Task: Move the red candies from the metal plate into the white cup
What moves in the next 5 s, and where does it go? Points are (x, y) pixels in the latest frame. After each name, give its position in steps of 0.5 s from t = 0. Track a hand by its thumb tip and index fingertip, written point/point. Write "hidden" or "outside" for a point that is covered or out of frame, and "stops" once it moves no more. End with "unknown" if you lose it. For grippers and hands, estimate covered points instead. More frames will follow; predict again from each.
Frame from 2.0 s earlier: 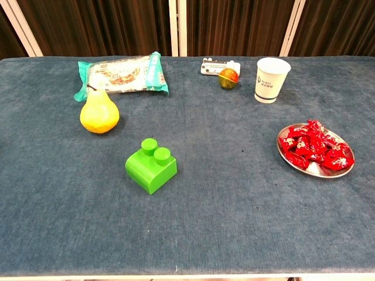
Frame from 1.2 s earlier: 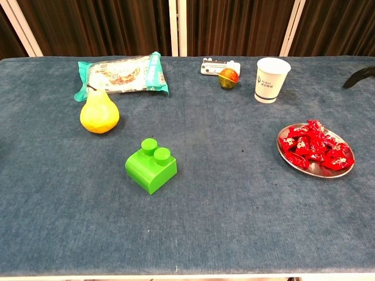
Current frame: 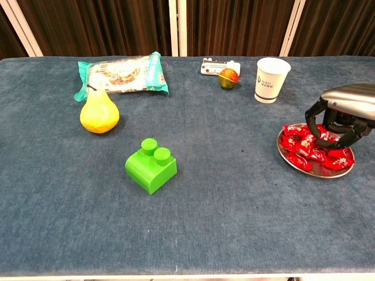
red wrapped candy: (306, 145) (312, 81) (286, 59) (268, 57) hidden hidden hidden hidden hidden hidden hidden
red wrapped candy: (322, 136) (330, 75) (301, 54) (282, 52) hidden hidden hidden hidden hidden hidden hidden
red wrapped candy: (312, 130) (312, 130) (312, 130) (312, 130) (312, 130) (312, 130) (312, 130) (313, 129) (320, 118) (317, 84) (296, 61)
right robot hand: (318, 142)/(318, 135) (325, 80)/(326, 73) (296, 58)/(297, 53) (277, 56)/(277, 50) (278, 60)/(276, 55) (291, 61)/(283, 44) (320, 123)/(304, 101) (313, 137)/(305, 122) (311, 123)/(309, 120) (306, 88)/(305, 83) (286, 64)/(284, 61)

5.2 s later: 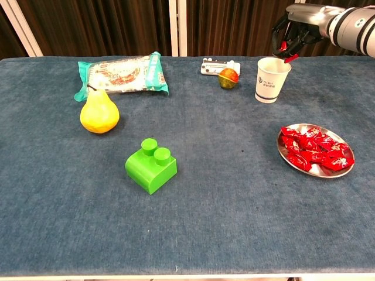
red wrapped candy: (288, 52) (285, 55) (287, 57) (274, 74) stops
red wrapped candy: (291, 132) (291, 132) (291, 132) (291, 132) (291, 132) (292, 133) (296, 111) (299, 74) (286, 56) (272, 66) hidden
right robot hand: (278, 54)/(275, 52) (278, 56)/(268, 42) (281, 55)/(272, 39) (275, 65)/(266, 33) (301, 108)/(291, 85) (301, 138)/(294, 121) (299, 118)/(294, 103) (300, 80)/(297, 67) (289, 56)/(286, 47) (285, 61)/(277, 48) (299, 99)/(286, 77)

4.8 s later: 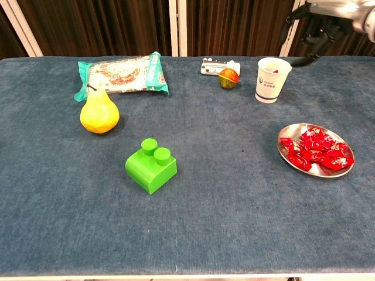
red wrapped candy: (291, 145) (291, 145) (290, 146) (289, 139) (295, 95) (289, 51) hidden hidden hidden hidden hidden
red wrapped candy: (311, 145) (311, 145) (311, 145) (311, 145) (311, 145) (311, 145) (311, 145) (311, 145) (310, 145) (309, 144) (302, 123)
right robot hand: (292, 64)/(281, 43) (305, 137)/(290, 116) (301, 150)/(289, 133) (296, 142)/(292, 133) (304, 98)/(301, 90) (293, 56)/(292, 48) (289, 62)/(285, 56) (308, 79)/(299, 63) (325, 142)/(311, 128) (318, 149)/(307, 137) (308, 126)/(301, 117)

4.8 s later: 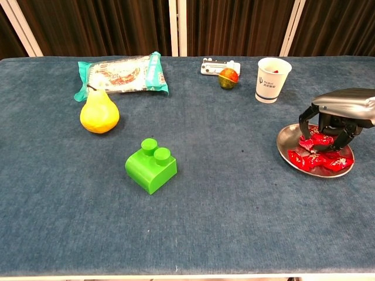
red wrapped candy: (308, 143) (292, 93) (275, 57) hidden hidden hidden hidden hidden hidden hidden hidden
red wrapped candy: (298, 160) (298, 160) (298, 160) (298, 160) (298, 160) (298, 160) (298, 160) (302, 144) (303, 72) (282, 60) (269, 70)
right robot hand: (315, 147)/(307, 137) (297, 95)/(293, 86) (278, 59)/(277, 50) (285, 59)/(277, 47) (323, 100)/(308, 80) (317, 137)/(299, 118) (310, 167)/(292, 149) (307, 153)/(299, 134) (305, 81)/(303, 64) (288, 60)/(286, 47) (294, 68)/(287, 50)

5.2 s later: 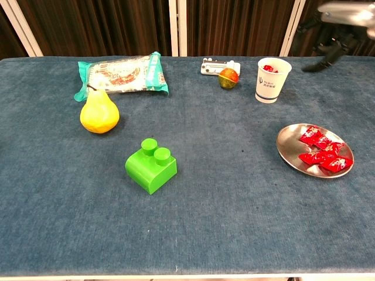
red wrapped candy: (312, 157) (312, 157) (310, 157) (304, 115) (284, 66) (279, 66) (278, 70) stops
red wrapped candy: (332, 150) (332, 150) (332, 150) (332, 150) (332, 150) (332, 150) (332, 150) (332, 150) (332, 150) (329, 146) (322, 114)
red wrapped candy: (311, 136) (311, 136) (312, 136) (311, 136) (311, 136) (311, 136) (311, 136) (311, 136) (311, 136) (300, 133) (298, 132)
red wrapped candy: (322, 142) (322, 142) (322, 142) (322, 142) (322, 142) (322, 142) (322, 142) (322, 142) (321, 142) (310, 139) (309, 138)
red wrapped candy: (336, 164) (336, 164) (336, 164) (336, 164) (336, 164) (336, 164) (336, 164) (336, 164) (336, 164) (333, 165) (327, 167)
right robot hand: (304, 70)/(296, 49) (340, 155)/(325, 135) (316, 162)/(308, 151) (308, 118)/(301, 109) (288, 68)/(284, 60) (286, 63)/(279, 49) (314, 81)/(302, 63) (344, 124)/(330, 106) (346, 150)/(332, 134) (335, 152)/(323, 139) (322, 120)/(318, 108)

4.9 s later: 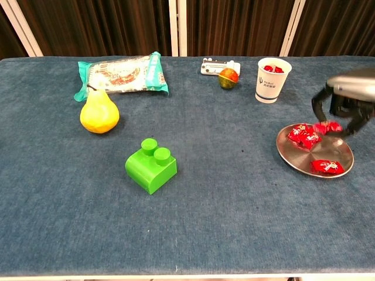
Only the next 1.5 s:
red wrapped candy: (327, 127) (301, 63) (280, 58) (275, 65)
right robot hand: (328, 133)/(323, 121) (300, 69)/(300, 57) (282, 59)/(279, 50) (289, 61)/(281, 42)

